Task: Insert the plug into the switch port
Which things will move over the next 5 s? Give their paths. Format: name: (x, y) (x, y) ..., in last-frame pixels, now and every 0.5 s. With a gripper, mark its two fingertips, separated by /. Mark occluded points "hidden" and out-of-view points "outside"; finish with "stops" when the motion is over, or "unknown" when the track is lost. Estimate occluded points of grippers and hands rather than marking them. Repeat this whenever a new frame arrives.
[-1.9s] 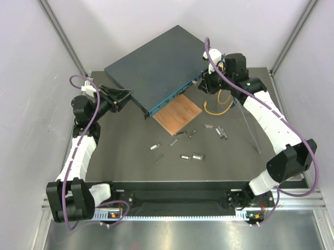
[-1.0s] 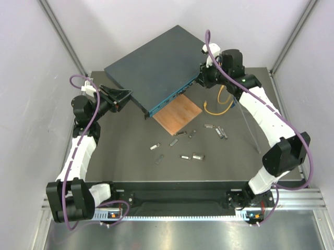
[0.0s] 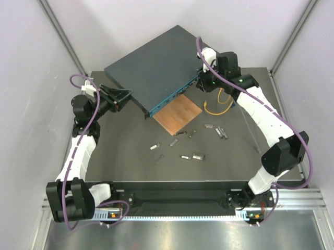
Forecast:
small silver transceiver plug: (185, 157) (185, 157) (185, 157) (185, 157) (185, 157) (185, 157) (185, 157) hidden hidden (193, 138) hidden
robot's left gripper: (131, 96)/(132, 91) (131, 96)/(132, 91) (131, 96)/(132, 91) (131, 96)/(132, 91) (130, 97)/(132, 89) (103, 93)/(103, 83) (100, 95)/(101, 86) (99, 95)/(102, 88) (100, 94)/(104, 89) (129, 91)/(136, 97) (176, 112)/(180, 120)
robot's right gripper: (197, 86)/(199, 85) (195, 83)/(197, 82) (195, 83)/(196, 82) (194, 82)/(195, 81) (197, 92)/(207, 85) (221, 123)/(235, 114) (208, 155)/(212, 146) (188, 161)/(189, 153) (184, 158)/(184, 158) (195, 142)/(195, 142) (212, 119)/(212, 119)

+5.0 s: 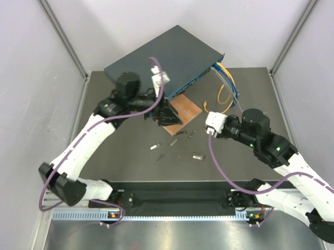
small silver transceiver plug: hidden (206, 128) (203, 128) (202, 130) (200, 133) (197, 142) (196, 149) (195, 152) (196, 152) (204, 127) (209, 96)
robot's left gripper: (178, 114)/(182, 121) (195, 123)/(200, 126) (201, 131)/(203, 132) (201, 133)/(202, 133) (199, 136)/(199, 136) (192, 146)/(192, 146) (190, 154)/(190, 154) (190, 155)/(191, 156) (191, 136)/(193, 142) (149, 78)/(156, 79) (106, 92)/(108, 84)
robot's right gripper: (212, 118)/(212, 118) (208, 123)/(208, 123) (204, 126)/(204, 126) (203, 127)/(203, 127) (206, 137)/(205, 124) (207, 152)/(207, 136) (200, 155)/(199, 144) (198, 151)/(197, 148) (201, 150)/(201, 147) (210, 132)/(211, 130) (213, 99)/(215, 98)

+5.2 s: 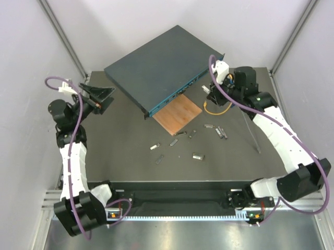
small silver transceiver plug: (206, 90) (201, 86) (198, 83) (198, 83) (198, 83) (198, 83) (198, 82) (197, 82) stops
robot's left gripper: (113, 97)/(114, 88) (130, 98)/(133, 89) (137, 96)/(139, 90) stops
robot's right gripper: (209, 96)/(210, 95) (203, 92)/(204, 91) (200, 90)/(202, 89) (200, 88)/(202, 87) (199, 90)/(201, 88) (200, 89)/(201, 88) (200, 87)/(202, 86) (197, 86)/(199, 85) (193, 84)/(195, 83) (197, 91)/(206, 80) (204, 87)/(207, 84)

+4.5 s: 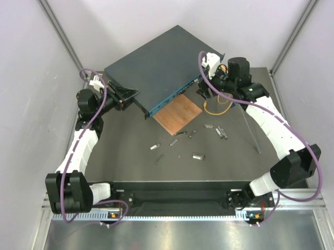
robot's left gripper: (137, 97)/(139, 91) (137, 97)/(139, 91) (137, 97)/(139, 91) (137, 97)/(139, 91) (137, 97)/(139, 91) (137, 97)/(139, 91) (137, 97)/(139, 91) (136, 97)/(138, 92) (135, 96)/(136, 91) (132, 95)/(134, 88) (123, 93)/(126, 85)
robot's right gripper: (198, 91)/(207, 80) (204, 87)/(207, 84) (199, 81)/(202, 79) (197, 79)/(199, 77) (202, 83)/(206, 79) (198, 81)/(201, 78) (197, 82)/(200, 80) (195, 82)/(198, 80) (198, 94)/(205, 88) (223, 123)/(230, 118) (207, 152)/(210, 144)

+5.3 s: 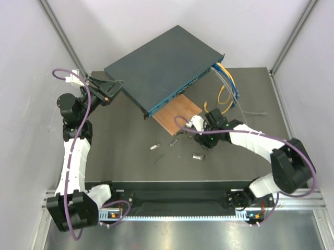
small silver transceiver plug: (193, 134) (193, 134) (192, 135) (194, 138) (196, 139) (193, 136) hidden hidden hidden (196, 133) (199, 125)
robot's left gripper: (120, 87)/(122, 81) (121, 88)/(123, 81) (121, 89)/(123, 82) (120, 89)/(122, 81) (112, 82)/(116, 76) (150, 82)/(158, 99) (190, 135)/(184, 153) (190, 142)/(186, 150) (189, 146)/(189, 146) (191, 134)/(191, 134) (194, 126)/(194, 126)
robot's right gripper: (204, 147)/(208, 139) (195, 136)/(199, 124) (194, 138)/(192, 126) (197, 139)/(197, 138) (202, 138)/(202, 137) (198, 137)/(198, 136) (197, 146)/(196, 145) (196, 148)/(195, 147) (196, 150)/(195, 144) (208, 133)/(213, 111) (208, 133)/(208, 118)

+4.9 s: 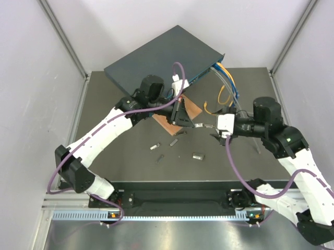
small silver transceiver plug: (198, 125) (199, 125) (199, 126) (201, 121) (209, 96) (206, 85) (203, 82) (200, 82) (200, 81) stops
robot's left gripper: (194, 126)/(194, 126) (196, 126)/(196, 126) (193, 125)/(197, 125) (146, 63)/(154, 63) (105, 94)/(107, 82) (124, 96)/(125, 85) (133, 92)/(133, 86) stops
robot's right gripper: (210, 133)/(212, 114) (202, 129)/(202, 120) (201, 125)/(201, 123) (208, 123)/(208, 121) (214, 100)/(215, 99) (210, 91)/(211, 90) (206, 88)/(207, 87) (203, 88)/(204, 87) (202, 86)/(203, 85) (200, 86)/(202, 85) (199, 84)/(201, 83)

